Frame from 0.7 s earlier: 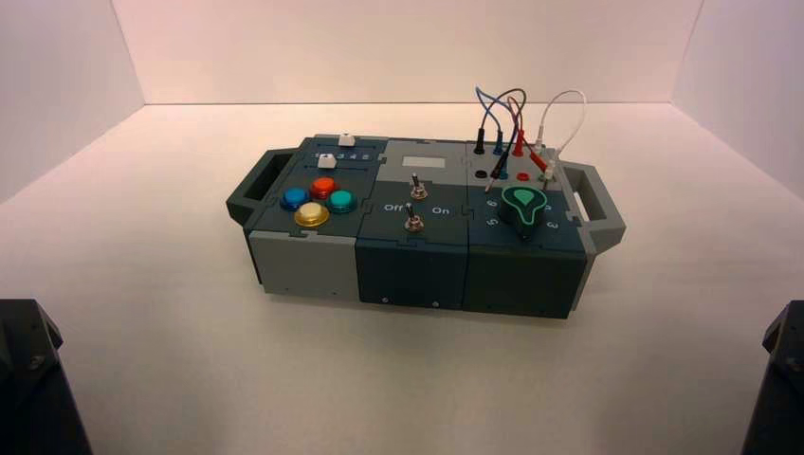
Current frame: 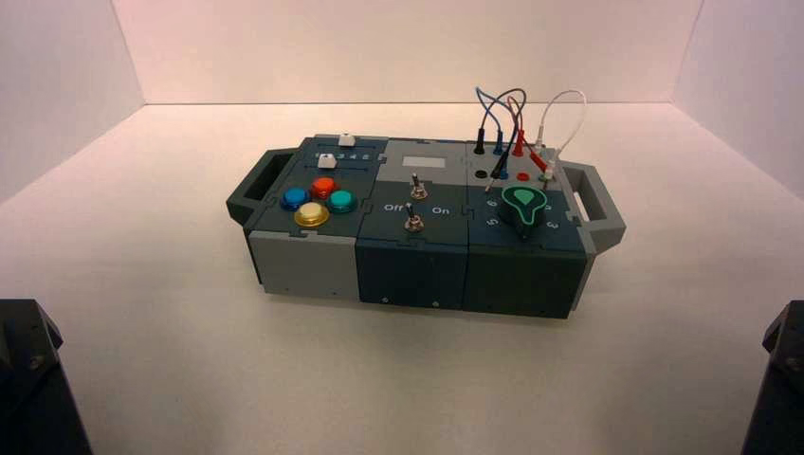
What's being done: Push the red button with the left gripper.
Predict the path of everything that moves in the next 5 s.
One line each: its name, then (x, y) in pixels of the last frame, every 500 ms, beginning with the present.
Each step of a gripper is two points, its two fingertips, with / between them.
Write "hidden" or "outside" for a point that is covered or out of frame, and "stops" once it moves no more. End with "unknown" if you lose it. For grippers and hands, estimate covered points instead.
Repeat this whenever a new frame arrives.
robot's left gripper: outside outside outside (319, 85)/(319, 85) (333, 145)/(333, 145) (331, 172)/(331, 172) (330, 180)/(330, 180) (333, 177)/(333, 177) (333, 156)/(333, 156) (340, 171)/(340, 171) (348, 191)/(348, 191)
robot's right gripper: outside outside (588, 10)/(588, 10) (588, 18)/(588, 18) (584, 31)/(584, 31) (581, 37)/(581, 37) (580, 38)/(580, 38) (585, 28)/(585, 28) stops

